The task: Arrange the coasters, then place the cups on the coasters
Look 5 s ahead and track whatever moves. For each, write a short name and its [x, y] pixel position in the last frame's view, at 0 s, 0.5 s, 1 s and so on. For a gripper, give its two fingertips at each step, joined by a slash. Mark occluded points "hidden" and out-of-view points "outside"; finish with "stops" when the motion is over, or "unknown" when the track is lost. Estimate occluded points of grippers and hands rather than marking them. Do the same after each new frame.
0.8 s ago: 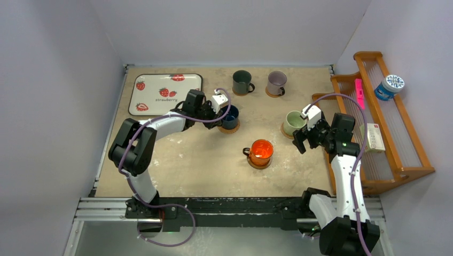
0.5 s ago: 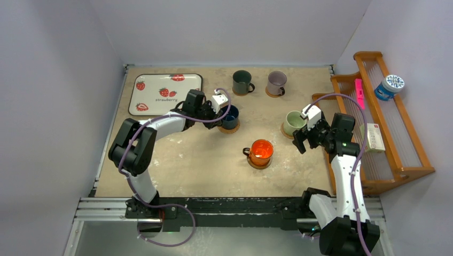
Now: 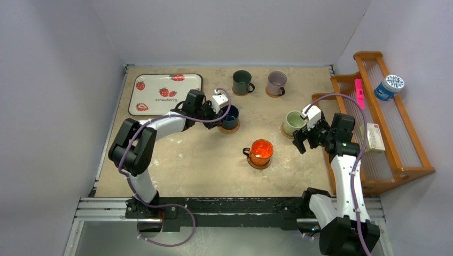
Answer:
robot's left gripper: [220, 120]/[222, 123] [220, 121]/[222, 123] [220, 120]/[222, 123] [220, 120]/[222, 123] [219, 121]/[221, 123] [219, 121]/[221, 123] [219, 121]/[221, 123] [215, 117]/[224, 130] [215, 112]/[223, 127] [195, 98]/[207, 115] [165, 110]/[183, 124]
robot's right gripper: [293, 141]/[309, 128] [293, 141]/[309, 128] [293, 141]/[309, 128] [293, 141]/[309, 128] [293, 141]/[309, 128] [293, 141]/[309, 128] [293, 141]/[309, 128] [293, 141]/[309, 128] [293, 141]/[309, 128] [297, 137]/[315, 125] [299, 132]/[320, 123]

